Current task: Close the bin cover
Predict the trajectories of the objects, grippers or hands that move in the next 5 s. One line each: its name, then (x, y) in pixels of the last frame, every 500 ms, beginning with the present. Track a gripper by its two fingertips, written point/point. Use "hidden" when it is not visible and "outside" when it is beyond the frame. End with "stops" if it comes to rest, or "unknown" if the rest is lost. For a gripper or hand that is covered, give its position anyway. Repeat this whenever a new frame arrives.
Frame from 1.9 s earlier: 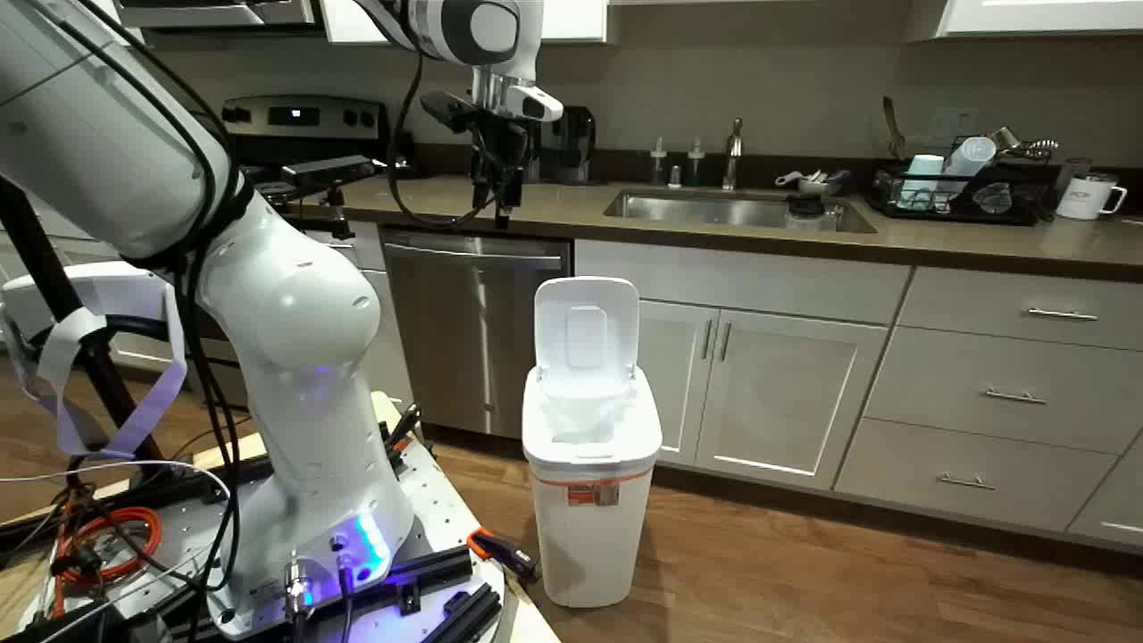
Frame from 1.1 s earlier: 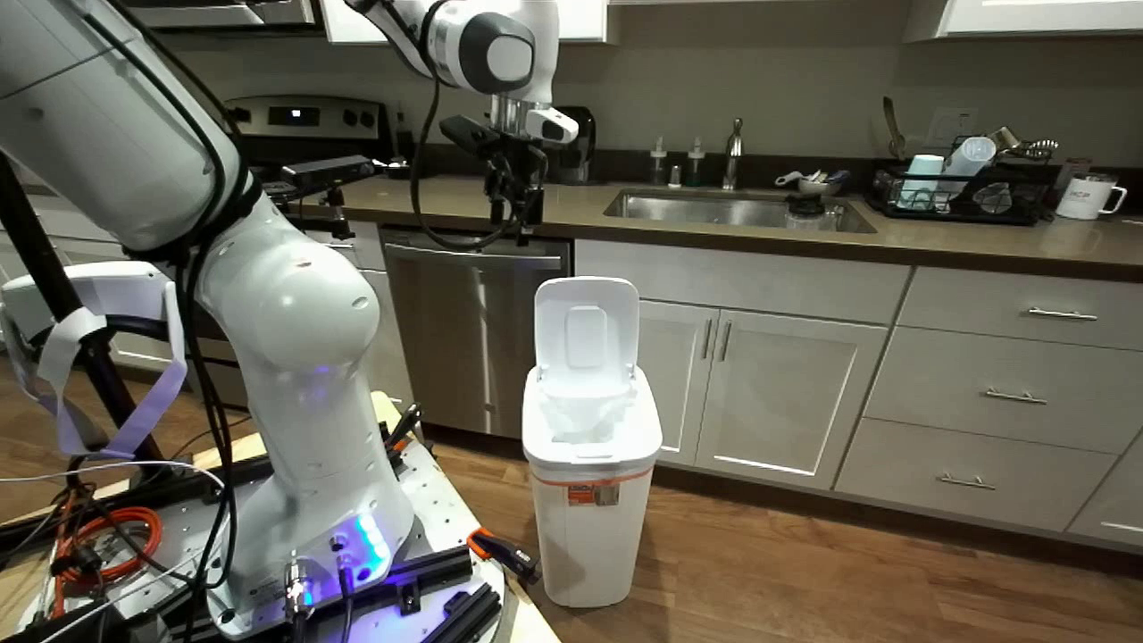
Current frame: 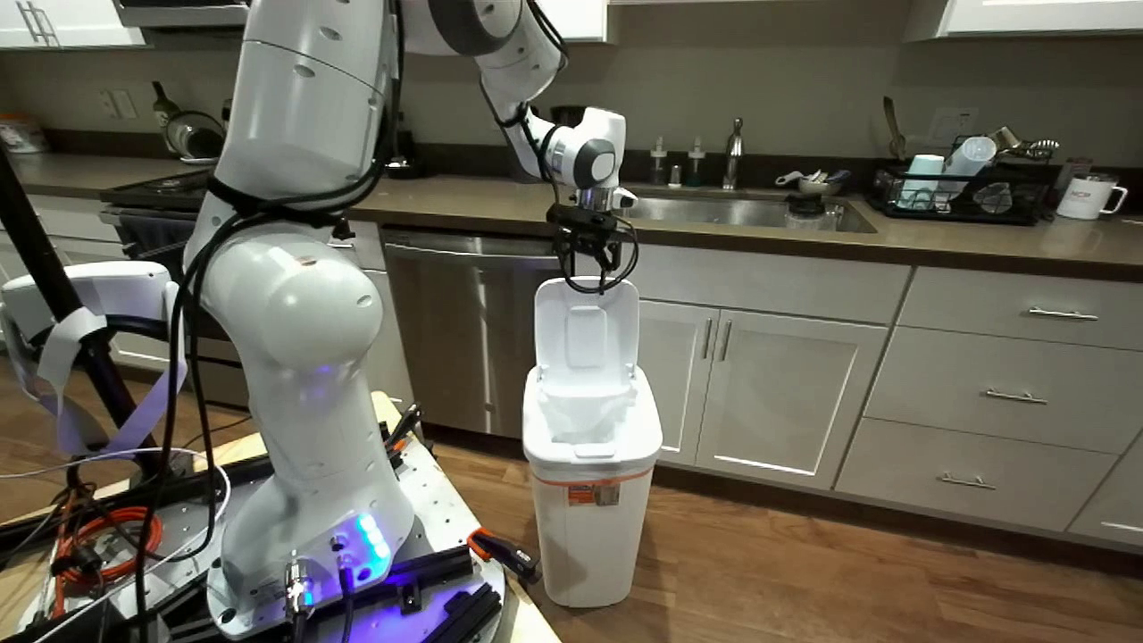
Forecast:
white plastic bin lid: (586, 327) (586, 327) (586, 327) (586, 327) (586, 327) (586, 330) (586, 340) (586, 360) (588, 378) stops
gripper: (601, 284)/(566, 274) (623, 273)/(589, 264) (627, 277)/(593, 269) (631, 281)/(600, 274) (627, 284)/(600, 279) (613, 294)/(601, 291) (601, 306)/(599, 305) (600, 345)/(597, 343) (574, 380)/(571, 379) (566, 386)/(564, 386) (574, 390)/(572, 390)

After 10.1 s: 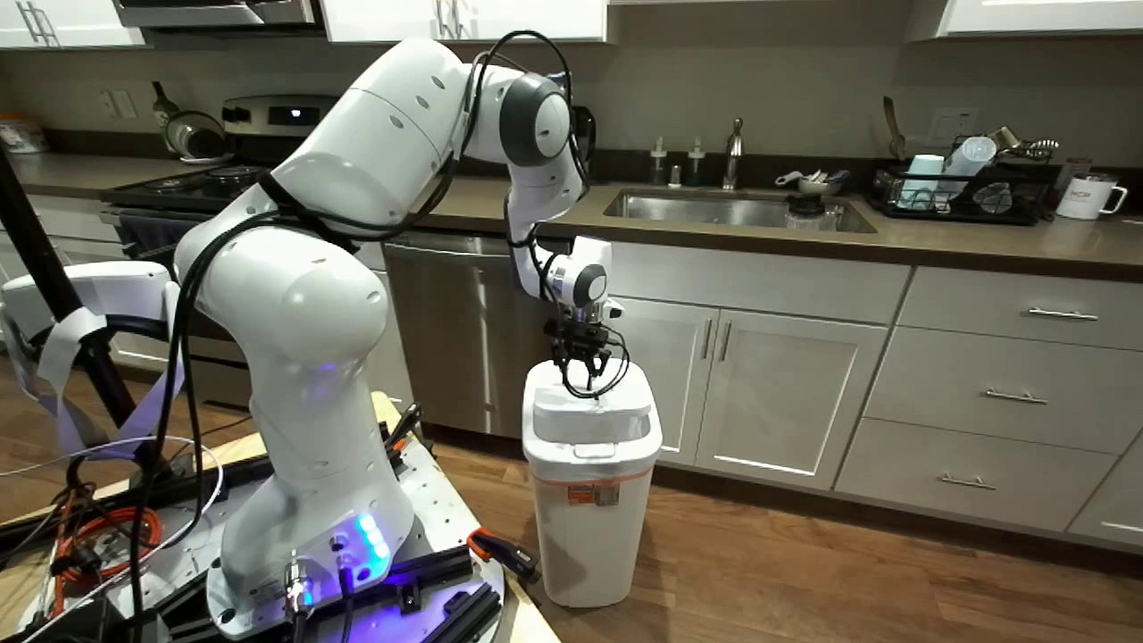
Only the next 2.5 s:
gripper: (588, 388)/(565, 382) (574, 393)/(568, 391) (568, 393)/(565, 392) (554, 390)/(548, 388) (568, 391)/(550, 385) (586, 421)/(566, 417)

